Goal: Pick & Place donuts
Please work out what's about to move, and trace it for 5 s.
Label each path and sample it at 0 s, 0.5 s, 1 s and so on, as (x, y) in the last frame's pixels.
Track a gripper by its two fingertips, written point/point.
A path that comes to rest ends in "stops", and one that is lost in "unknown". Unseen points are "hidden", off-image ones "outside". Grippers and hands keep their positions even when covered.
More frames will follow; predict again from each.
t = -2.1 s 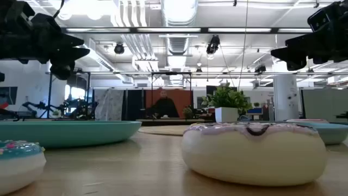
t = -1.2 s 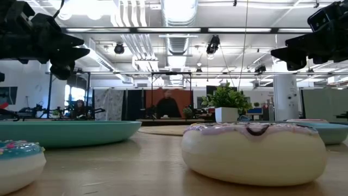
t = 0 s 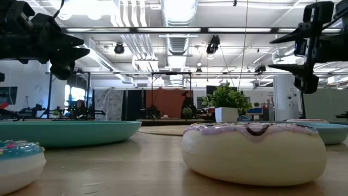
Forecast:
large pink-iced donut: (307, 125) (307, 125) (307, 125) (307, 125) (307, 125) (302, 122) (277, 112) (268, 114) (259, 116) (253, 117) (253, 118)
robot's right gripper: (269, 44)/(268, 64) (261, 41)/(261, 60) (275, 88)/(291, 93) (302, 112)/(317, 109) (310, 128)/(321, 126) (305, 133)/(308, 132) (272, 104)/(272, 104) (267, 116)/(268, 116) (254, 108)/(260, 110) (278, 101)/(281, 103) outside

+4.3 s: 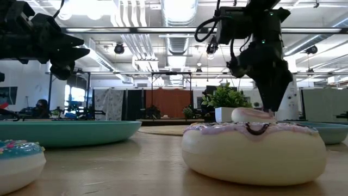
robot's left gripper: (87, 55)/(83, 48) (87, 55)/(83, 48) (87, 55)/(83, 48) (87, 55)/(83, 48) (87, 55)/(83, 48) (87, 55)/(83, 48) (87, 55)/(83, 48) (87, 54)/(84, 48) (91, 36)/(89, 26) (95, 30)/(93, 20) (98, 31)/(97, 21)
robot's right gripper: (269, 109)/(275, 111) outside/(346, 107) outside outside outside (312, 108)/(314, 111) (313, 107)/(317, 113) (303, 92)/(303, 101) (302, 92)/(303, 101) (273, 66)/(275, 82) (270, 62)/(261, 82)

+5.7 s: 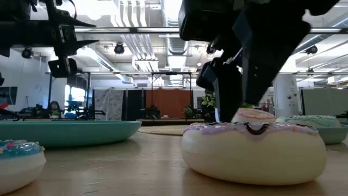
large purple-iced donut: (254, 154) (254, 154) (251, 152) (255, 86) (259, 98) (264, 109) (266, 117) stops
robot's left gripper: (98, 45)/(98, 35) (97, 50)/(96, 40) (96, 52)/(96, 42) (96, 54)/(96, 44) (96, 54)/(96, 44) (96, 53)/(96, 43) (97, 66)/(99, 58) (111, 84)/(114, 82) (119, 108)/(122, 108) (119, 116)/(122, 117) (117, 122)/(119, 124)
robot's right gripper: (251, 108)/(228, 124) (245, 123)/(223, 135) (226, 148)/(213, 151) (247, 88)/(247, 88) (277, 114)/(280, 116) (259, 101)/(265, 104) (228, 68)/(235, 74) (223, 73)/(231, 78) (224, 75)/(232, 79) (230, 80)/(237, 83) (230, 83)/(238, 85)

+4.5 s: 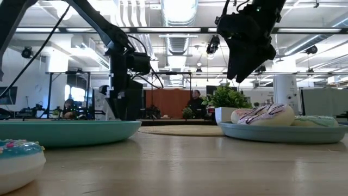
small red drizzled donut: hidden hidden hidden hidden (146, 52) (150, 51) (148, 52) (146, 58) (126, 89) (104, 113) hidden
robot's left gripper: (119, 116)/(122, 117) (117, 122)/(119, 124) (126, 111)/(126, 111) (124, 48)/(124, 48) (139, 43)/(139, 43) (147, 44)/(147, 44) (142, 47)/(142, 47) (138, 62)/(138, 59) (107, 60)/(108, 57) (85, 52)/(87, 49) (79, 61)/(81, 58)
robot's right gripper: (230, 80)/(237, 83) (230, 83)/(238, 85) (216, 75)/(224, 79) (172, 38)/(175, 48) (157, 38)/(158, 46) (154, 41)/(153, 50) (149, 45)/(149, 53) (148, 60)/(148, 60) (129, 85)/(129, 87) (99, 110)/(102, 116) (118, 111)/(128, 119)

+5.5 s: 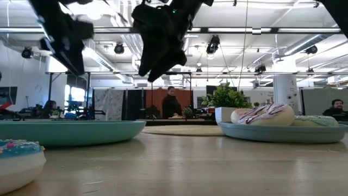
robot's left gripper: (80, 72)/(84, 72) (88, 104)/(93, 103) (93, 120)/(98, 119) (99, 121)/(100, 121) (105, 90)/(105, 90) (96, 101)/(96, 101) (94, 116)/(96, 113) (79, 100)/(84, 98) (73, 111)/(80, 110) (71, 126)/(78, 125) (86, 116)/(86, 116)
robot's right gripper: (142, 78)/(149, 82) (160, 77)/(167, 81) (161, 76)/(168, 80) (165, 77)/(171, 81) (165, 73)/(171, 77) (163, 72)/(169, 75) (162, 69)/(168, 73) (162, 68)/(168, 72) (162, 69)/(167, 72) (162, 69)/(167, 73) (165, 70)/(170, 73)

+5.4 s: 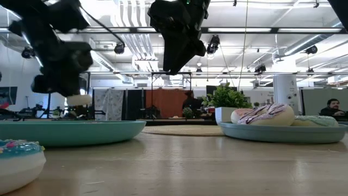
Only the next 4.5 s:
robot's left gripper: (81, 99)/(81, 99) (50, 117)/(50, 117) (53, 113)/(56, 108) (4, 98)/outside outside outside outside outside outside (101, 105)/(102, 105)
robot's right gripper: (167, 71)/(172, 74) (166, 71)/(171, 74) (165, 70)/(171, 73) (169, 68)/(174, 72) (185, 80)/(188, 83) (196, 77)/(197, 79) (197, 75)/(197, 76) (192, 75)/(193, 76) (195, 45)/(196, 49) (211, 51)/(212, 54)

